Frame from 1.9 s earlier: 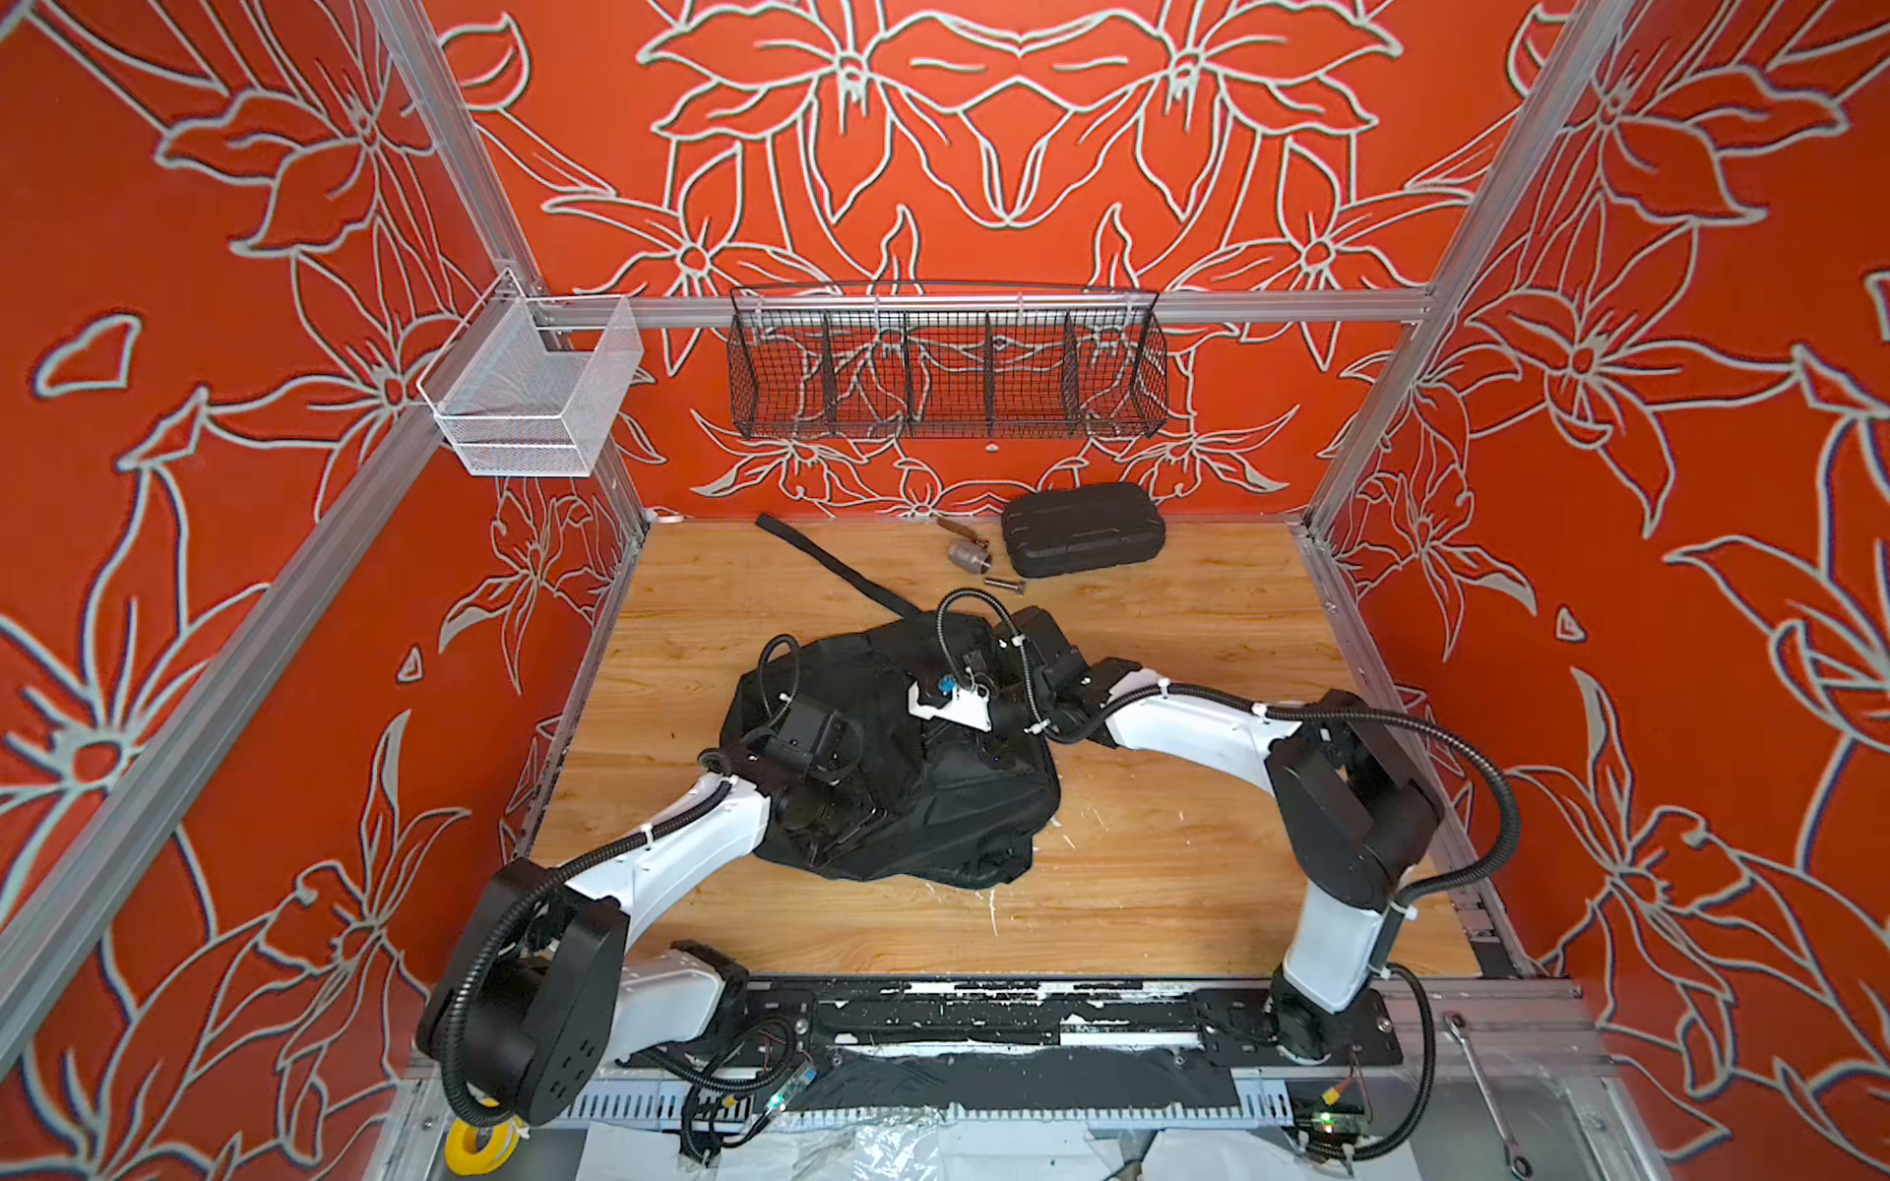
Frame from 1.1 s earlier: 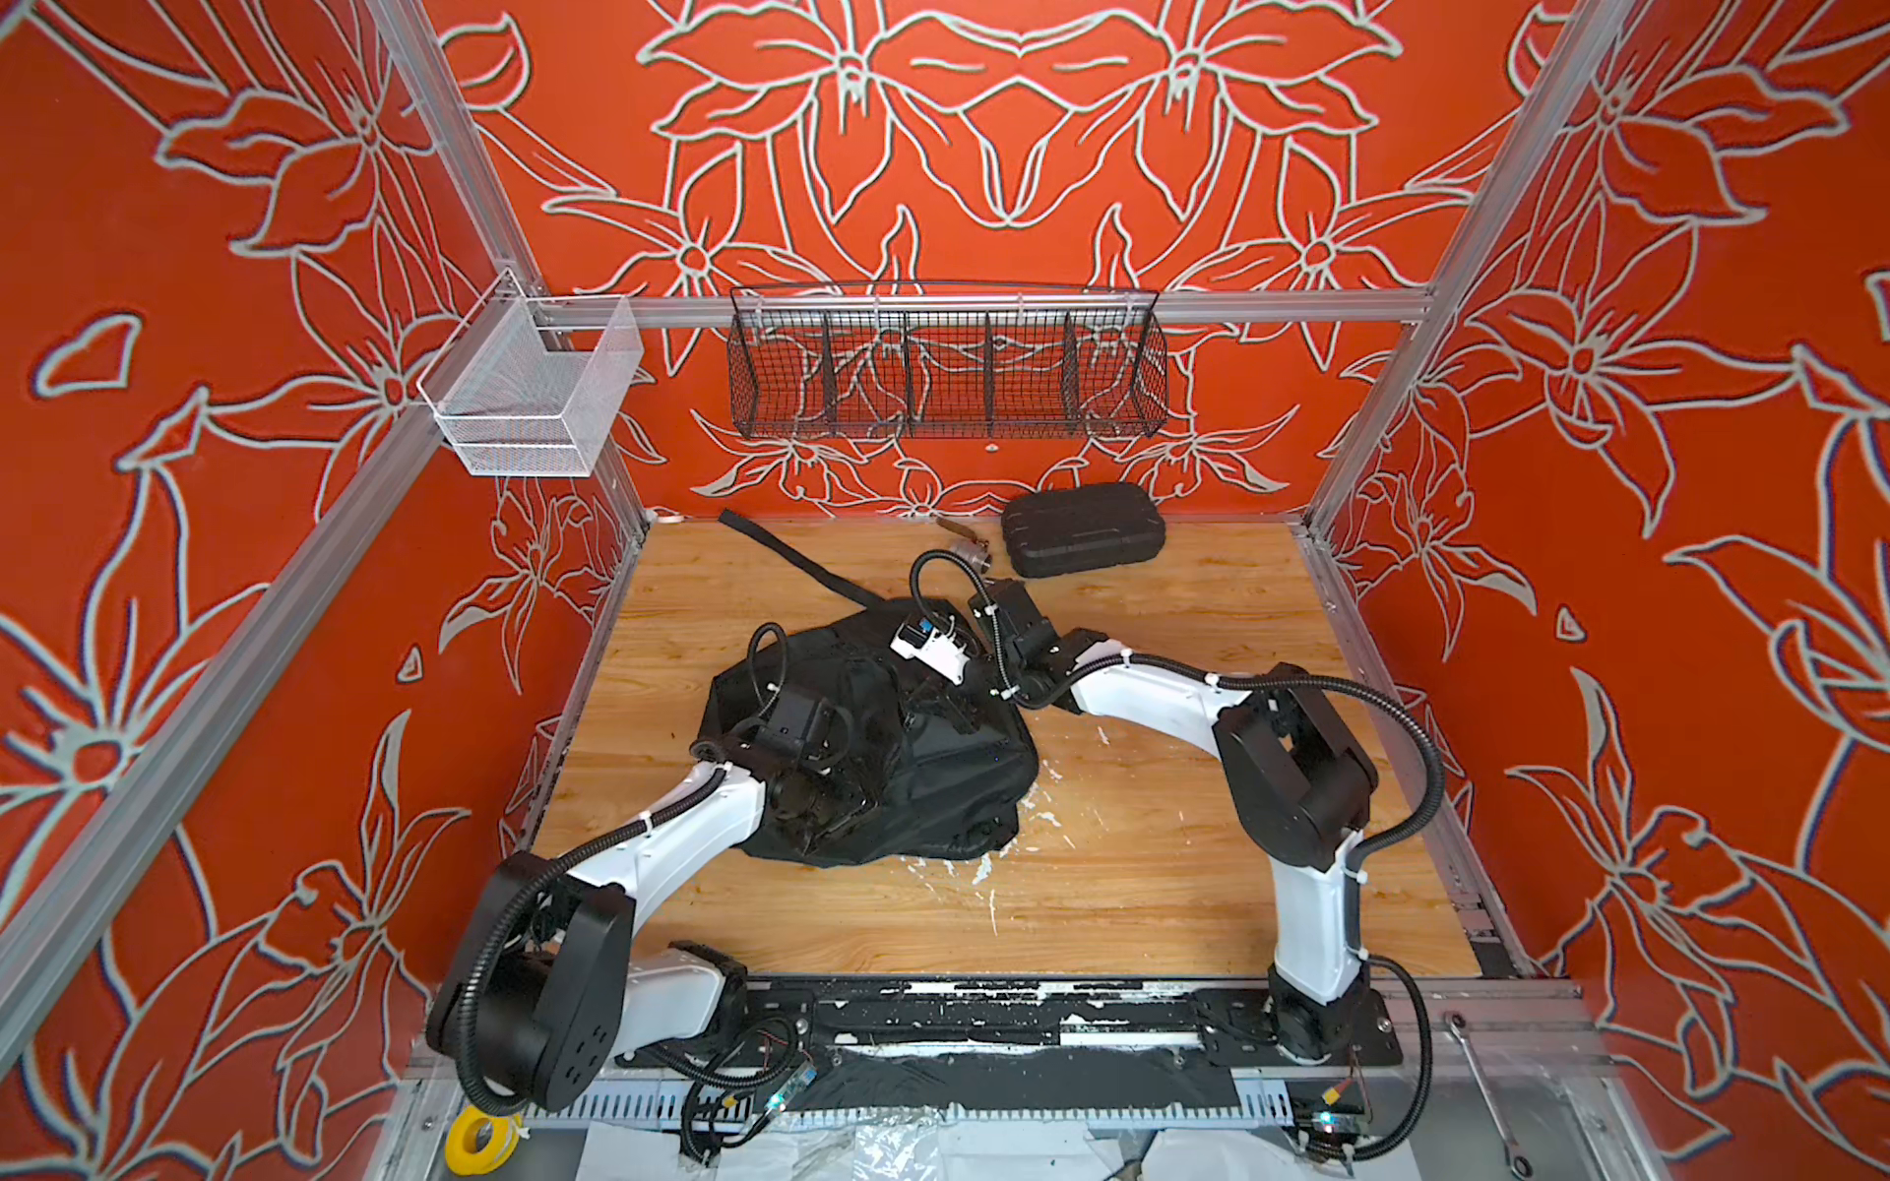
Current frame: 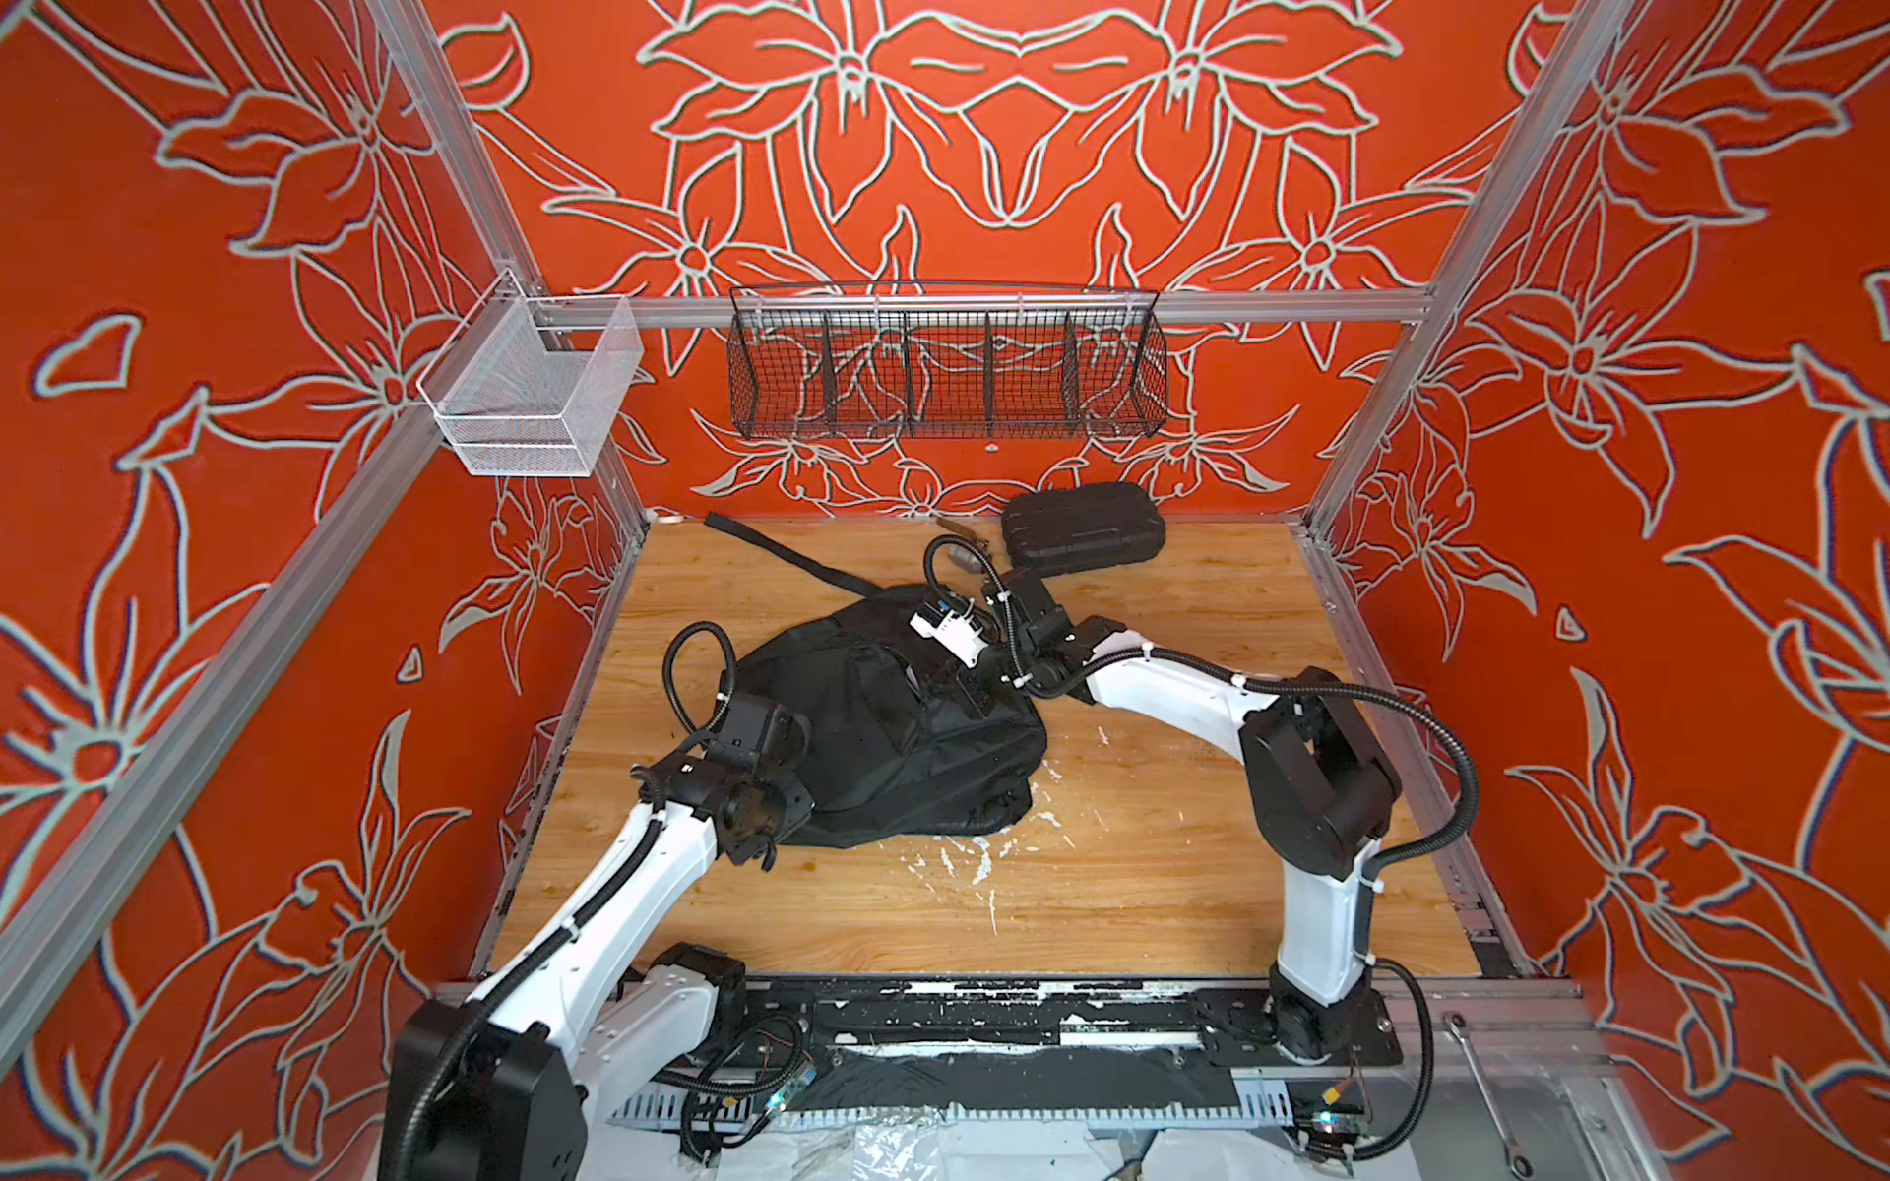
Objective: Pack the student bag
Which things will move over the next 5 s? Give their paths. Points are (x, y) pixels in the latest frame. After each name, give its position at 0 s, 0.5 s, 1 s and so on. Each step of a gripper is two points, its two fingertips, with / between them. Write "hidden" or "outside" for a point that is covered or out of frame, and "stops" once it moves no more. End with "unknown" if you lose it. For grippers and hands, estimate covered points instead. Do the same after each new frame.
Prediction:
left gripper: (789, 830)/(812, 803) (774, 741)/(789, 720) (805, 776)/(824, 752) (840, 801)/(860, 774) (865, 806)/(882, 781) (854, 814)/(869, 790) (834, 832)/(848, 808) (822, 839)/(837, 815) (816, 831)/(833, 808) (848, 782)/(867, 764) (889, 723)/(910, 712)
right gripper: (945, 697)/(936, 679) (954, 703)/(945, 685) (939, 703)/(930, 685) (930, 703)/(921, 685) (930, 703)/(921, 685) (946, 695)/(937, 677) (968, 682)/(959, 664) (979, 670)/(970, 653) stops

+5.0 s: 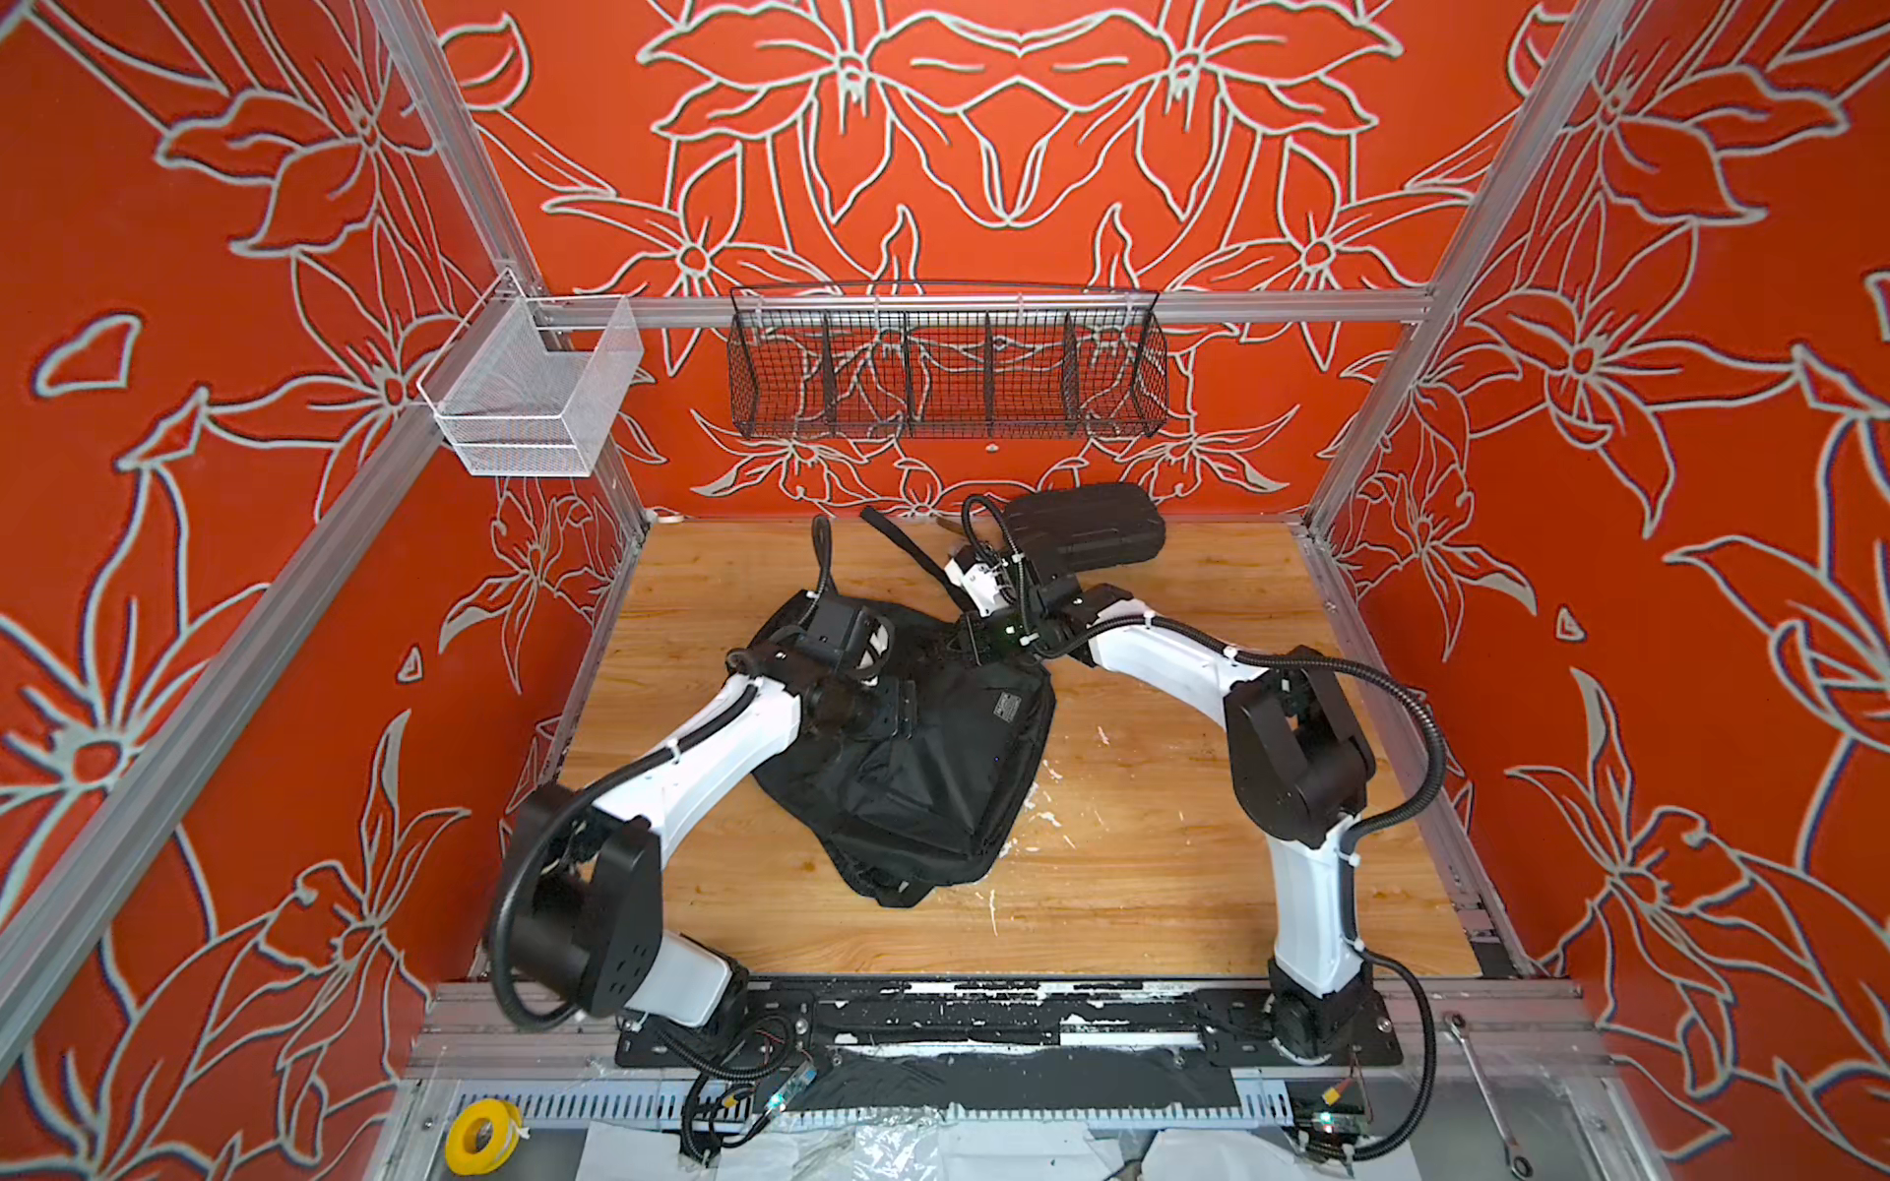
left gripper: (889, 723)/(910, 712) (897, 712)/(918, 701) (905, 701)/(925, 691) (914, 694)/(934, 685) stops
right gripper: (981, 661)/(972, 644) (978, 669)/(969, 652) (976, 677)/(967, 660) (974, 684)/(966, 666) (974, 692)/(966, 674) (974, 699)/(966, 682) (974, 703)/(966, 685) (979, 695)/(970, 678) (988, 669)/(979, 651) stops

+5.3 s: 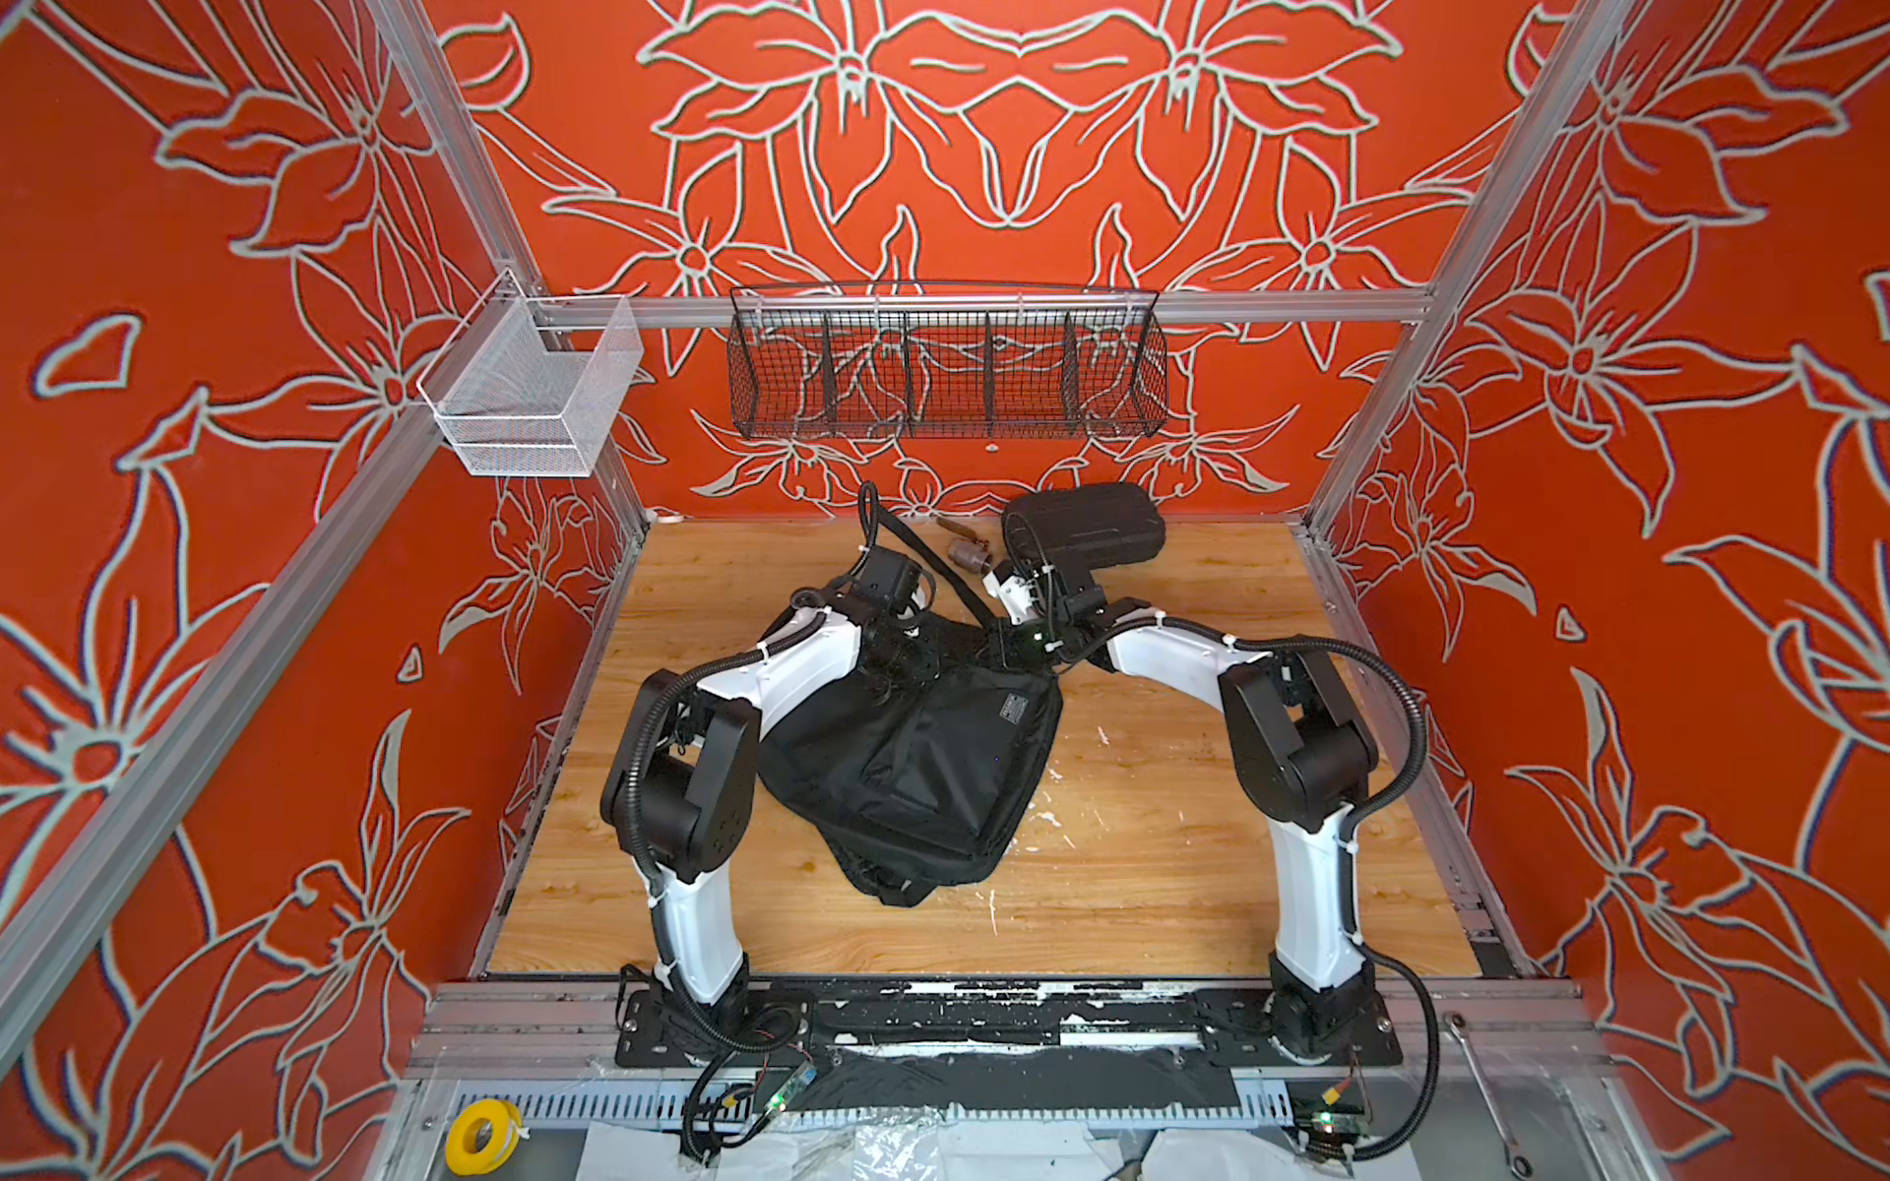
right gripper: (995, 661)/(986, 644) (992, 682)/(983, 664) (995, 712)/(986, 694) (995, 715)/(986, 697) (992, 717)/(983, 700) (995, 716)/(986, 699) (1001, 706)/(992, 689) (1010, 691)/(1001, 673) (1020, 682)/(1011, 664) (1028, 684)/(1019, 667) (1027, 703)/(1018, 685)

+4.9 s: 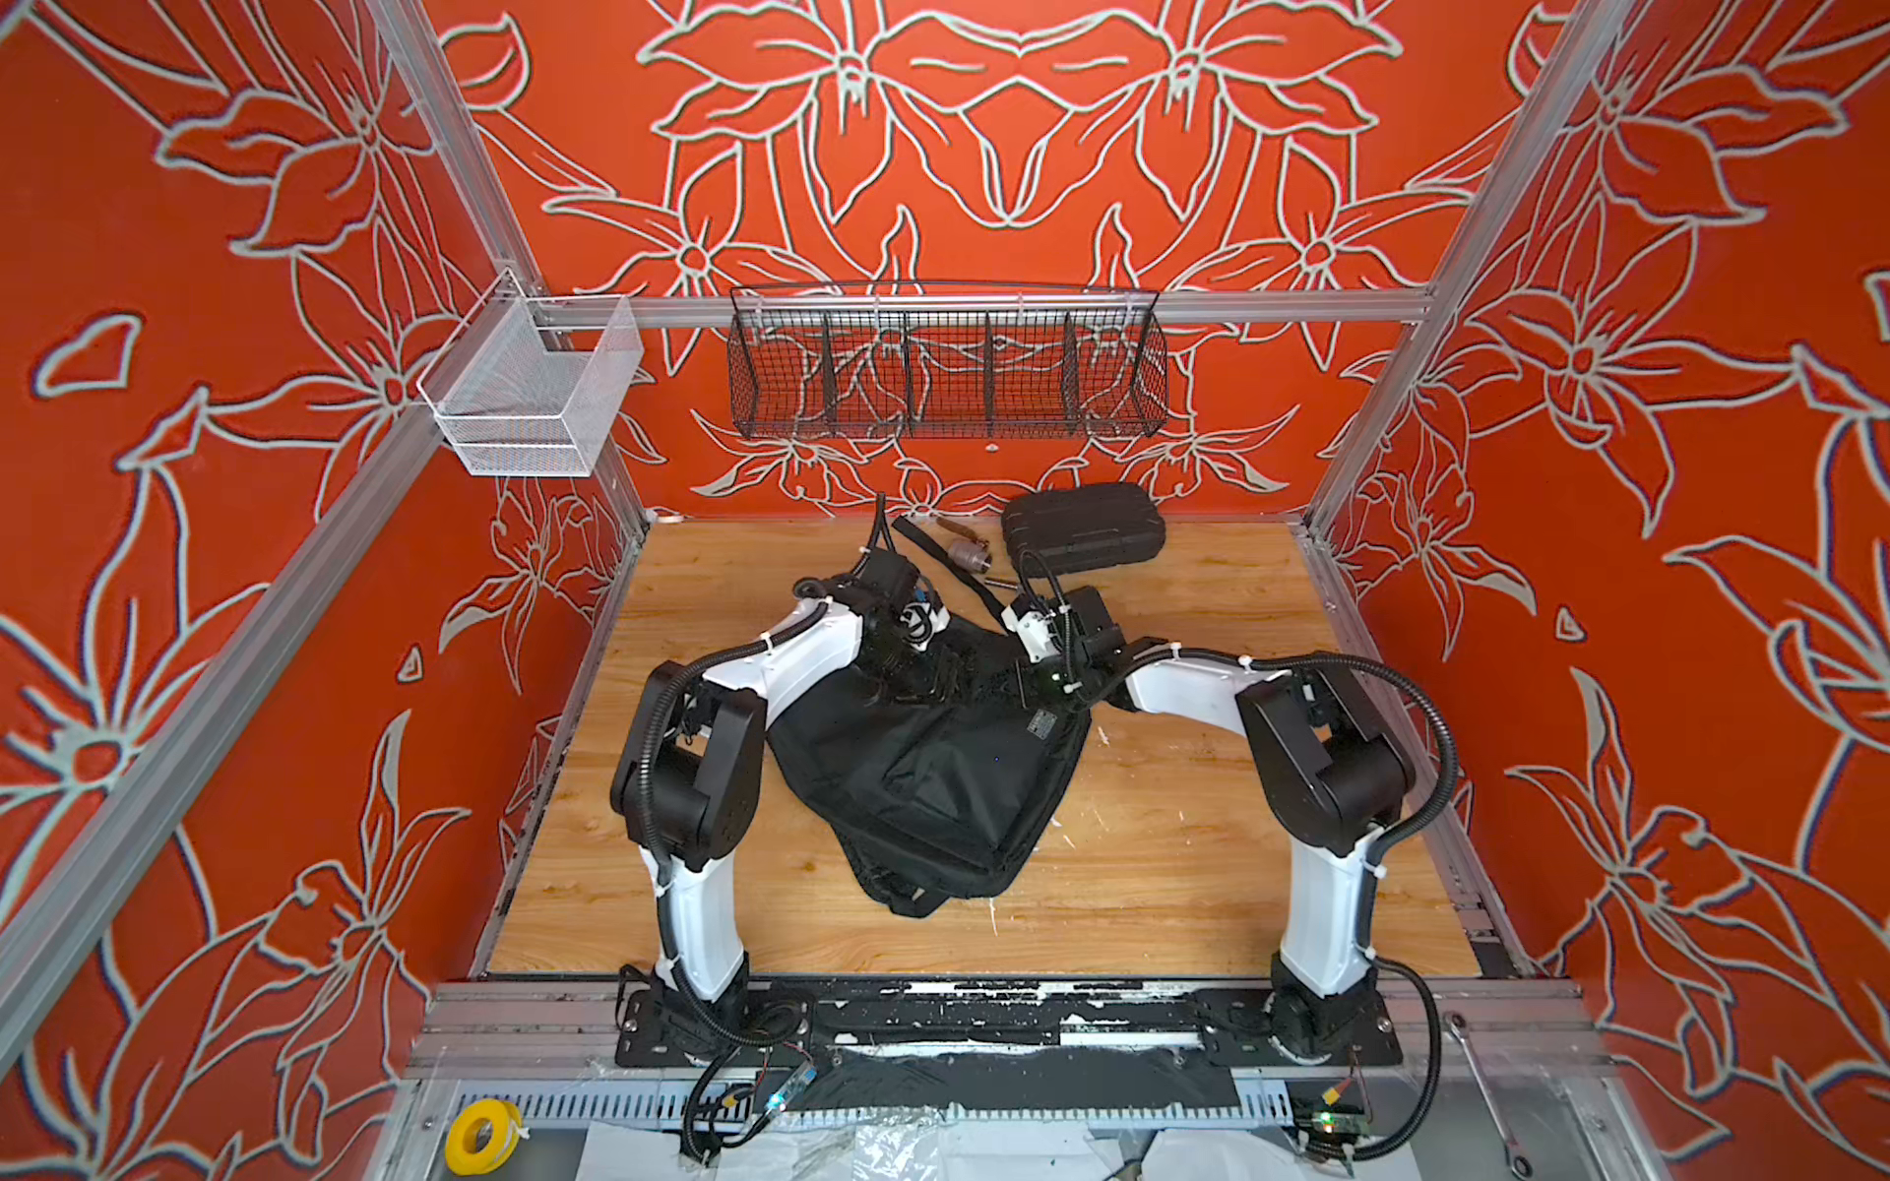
left gripper: (924, 697)/(948, 682) (930, 712)/(954, 700) (932, 717)/(956, 706) (922, 717)/(945, 705) (928, 710)/(952, 699) (945, 738)/(970, 726) (962, 766)/(988, 754) (933, 787)/(962, 775) (908, 777)/(935, 765) (843, 747)/(869, 729) (758, 747)/(769, 717)
right gripper: (1028, 700)/(1019, 682) (1025, 721)/(1016, 703) (1026, 721)/(1017, 703) (1042, 685)/(1033, 667) (1034, 646)/(1025, 629) (1037, 644)/(1028, 626) (1039, 641)/(1030, 623) (1003, 649)/(994, 631) (1007, 680)/(998, 662) (1084, 649)/(1074, 619) (1176, 722)/(1173, 680)

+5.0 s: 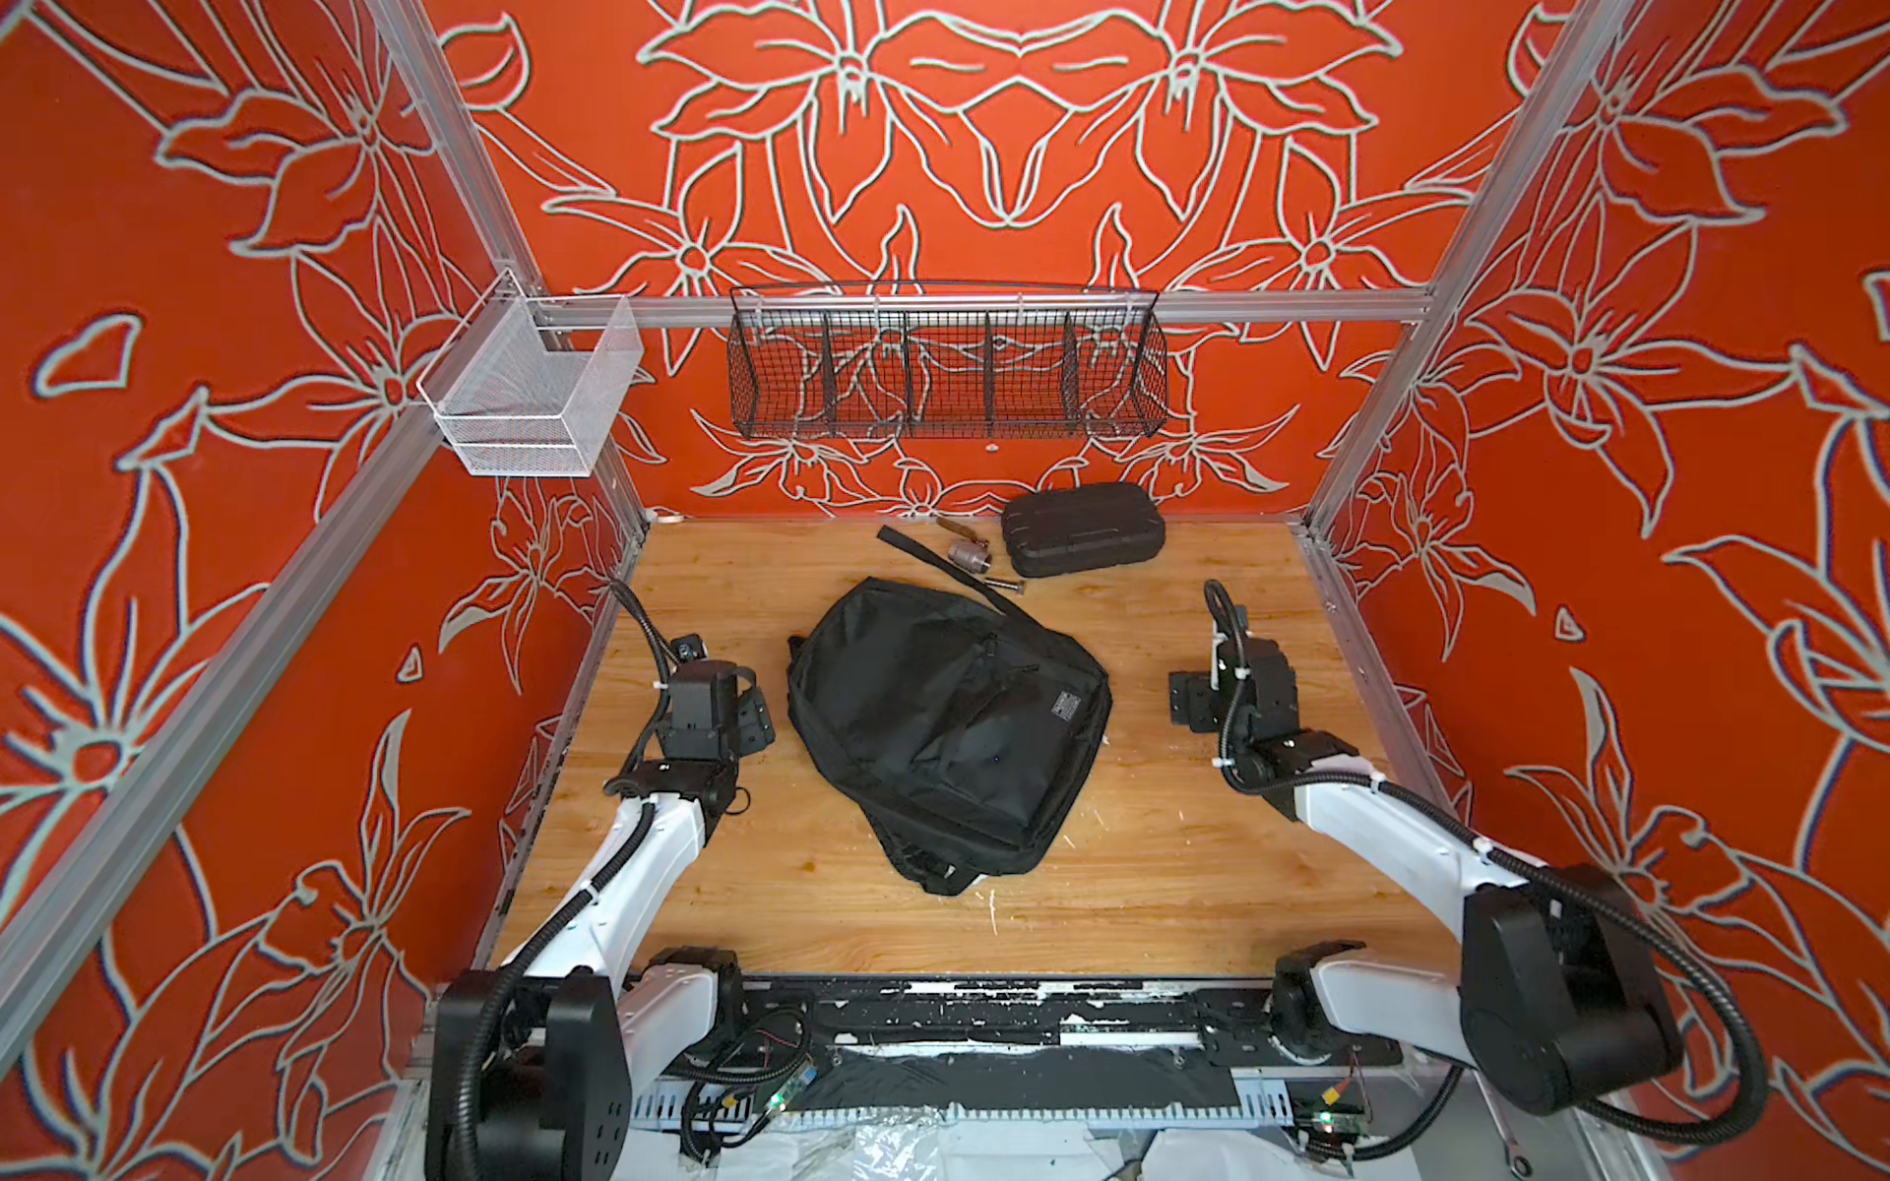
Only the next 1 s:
left gripper: (756, 747)/(768, 717) (783, 753)/(785, 712) (803, 750)/(803, 712)

